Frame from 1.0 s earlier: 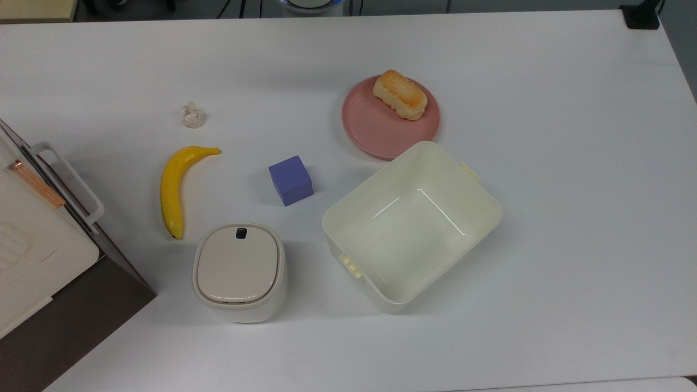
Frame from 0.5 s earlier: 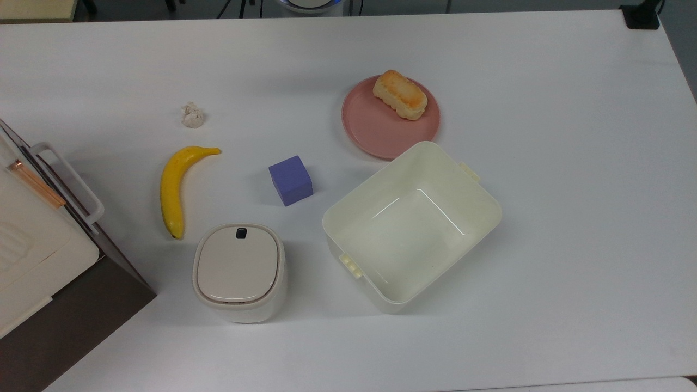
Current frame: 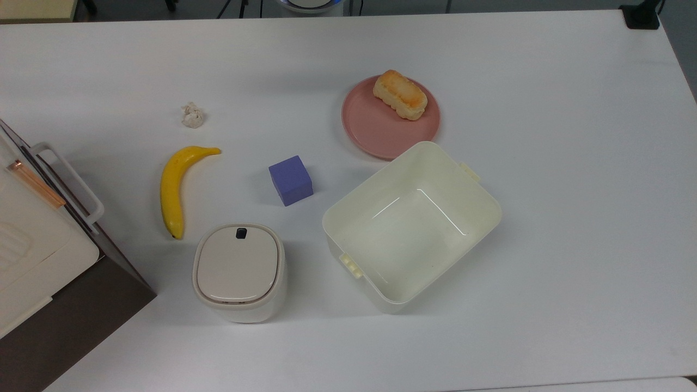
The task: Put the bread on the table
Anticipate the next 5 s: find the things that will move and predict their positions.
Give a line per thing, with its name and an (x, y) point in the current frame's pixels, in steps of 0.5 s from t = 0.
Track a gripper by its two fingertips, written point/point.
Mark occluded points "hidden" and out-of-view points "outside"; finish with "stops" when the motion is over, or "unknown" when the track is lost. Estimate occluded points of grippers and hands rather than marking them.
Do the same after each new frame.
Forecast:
gripper: outside outside outside (193, 4)/(254, 2) (273, 37)/(322, 25) (316, 43)/(359, 26) (357, 39)/(393, 17) (383, 64)/(412, 39) (375, 96)/(402, 73) (377, 95)/(394, 82) (376, 96)/(396, 79)

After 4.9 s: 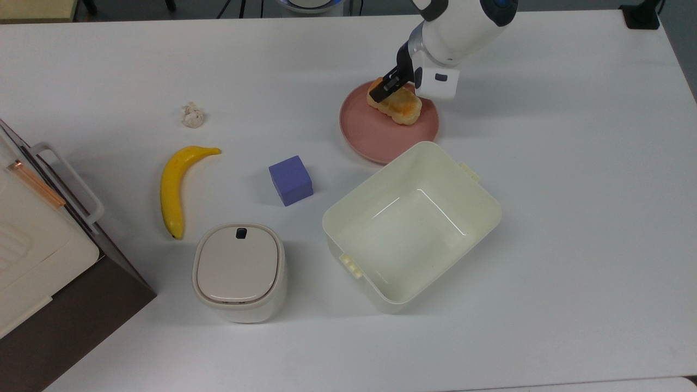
toasted bread roll: (394, 101) (392, 103) (387, 105) (378, 103) (331, 109) (278, 104) (268, 102) (269, 112) (277, 116) stops
gripper: (376, 96)/(396, 80) (384, 89)/(385, 88) (378, 91)/(379, 90) (370, 85)/(371, 84) (326, 89)/(328, 89) (272, 80)/(274, 80) (263, 79)/(265, 79) (263, 90)/(265, 90) (252, 92)/(266, 90) (234, 96)/(276, 89) (208, 89)/(259, 84)

